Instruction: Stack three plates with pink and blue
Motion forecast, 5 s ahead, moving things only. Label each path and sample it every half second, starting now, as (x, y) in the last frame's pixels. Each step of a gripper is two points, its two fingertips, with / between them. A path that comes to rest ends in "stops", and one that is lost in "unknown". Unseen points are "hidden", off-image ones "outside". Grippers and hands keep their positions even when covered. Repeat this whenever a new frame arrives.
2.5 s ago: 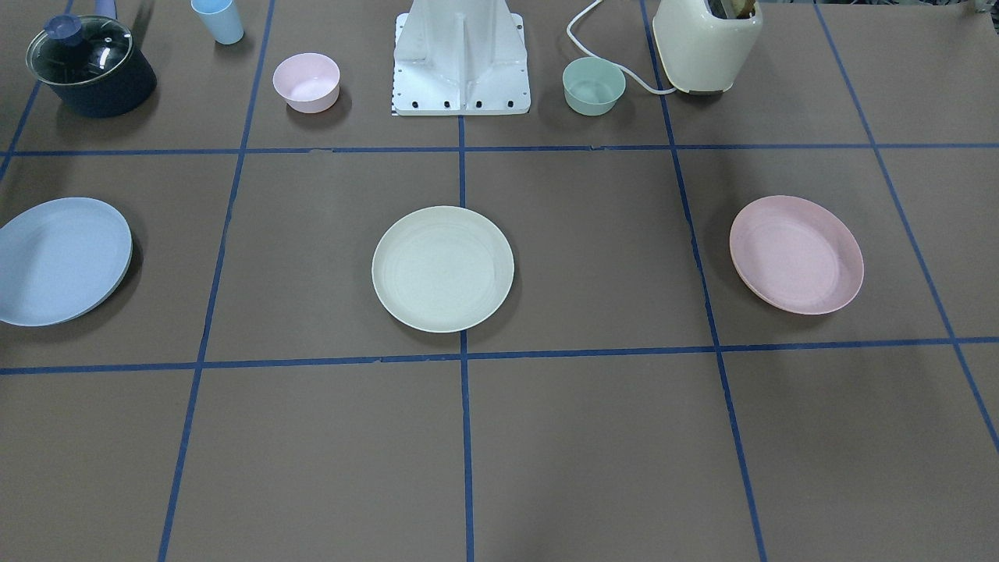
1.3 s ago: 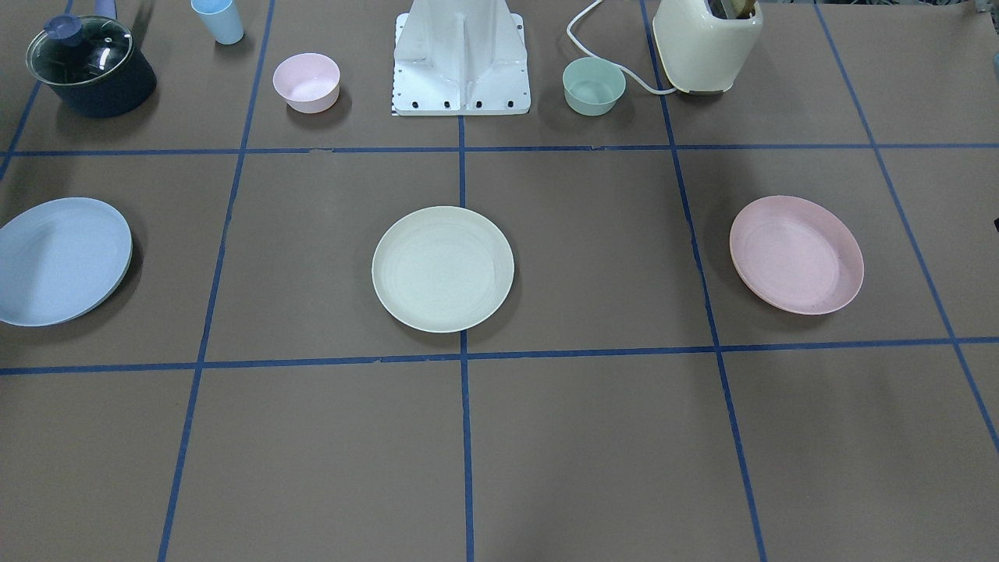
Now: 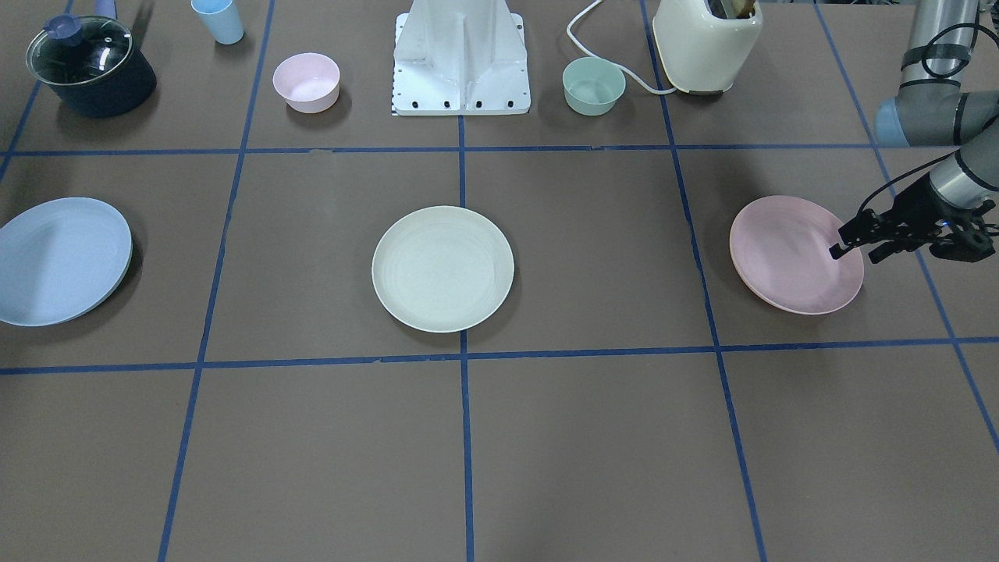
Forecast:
pink plate: (796, 254) (792, 254) (783, 251) (776, 249) (739, 252) (669, 248) (567, 239) (538, 236) (510, 234) (479, 232) (463, 247)
blue plate: (58, 261) (58, 261) (58, 261) (58, 261) (58, 261) (58, 261) (58, 261) (58, 261) (70, 260) (87, 259) (88, 255)
robot's left gripper: (869, 260)/(831, 255) (849, 261)/(833, 259) (837, 256)/(835, 256) (843, 250)/(841, 250) (814, 253)/(812, 253) (736, 236)/(734, 236) (630, 226)/(628, 226) (603, 221)/(601, 221) (593, 223)/(591, 224) (544, 218)/(542, 218) (514, 228)/(512, 228)
robot's right gripper: outside outside outside outside outside outside outside outside outside (10, 265)/(8, 265) (13, 260)/(11, 261)

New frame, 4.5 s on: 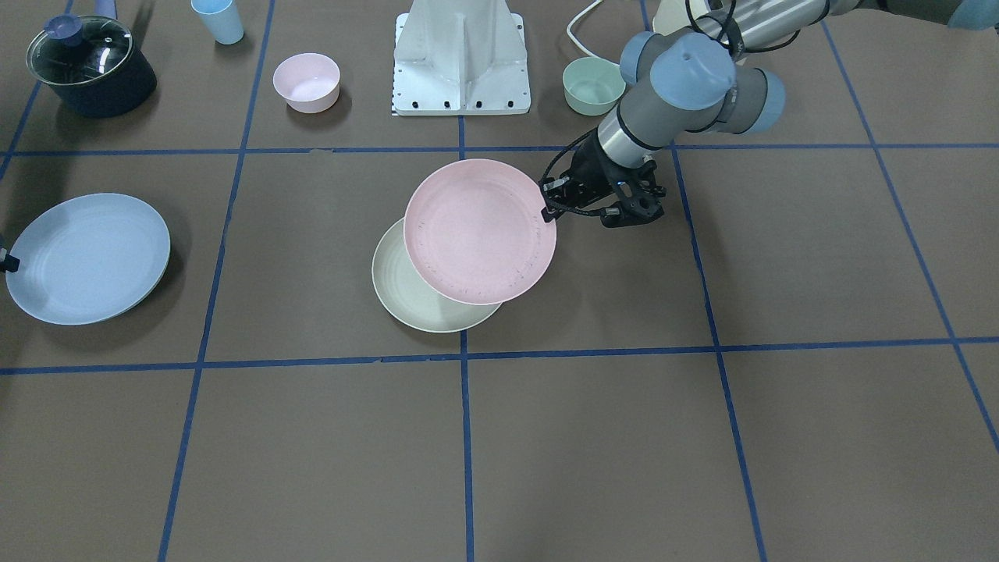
pink plate: (479, 231) (464, 247) (448, 262) (441, 269) stops
blue plate: (87, 259) (88, 255) (89, 250) (111, 251) (162, 257) (254, 254) (346, 251) (439, 248) (441, 262) stops
robot's left gripper: (546, 218)/(544, 218) (514, 228)/(512, 228) (511, 243)/(509, 243) (524, 245)/(497, 248) (583, 239)/(535, 239) (672, 248)/(618, 240) (735, 256)/(679, 250) (753, 261)/(697, 257) (756, 262)/(700, 258) (783, 260)/(725, 255) (935, 263)/(866, 250)
robot's right gripper: (9, 265)/(7, 266) (13, 260)/(11, 261) (11, 261)/(8, 262) (19, 257)/(17, 257) (87, 266)/(85, 266) (233, 280)/(230, 280) (335, 264)/(333, 264) (366, 250)/(363, 251) (376, 252)/(360, 255) (327, 273)/(271, 277) (128, 293)/(63, 307)

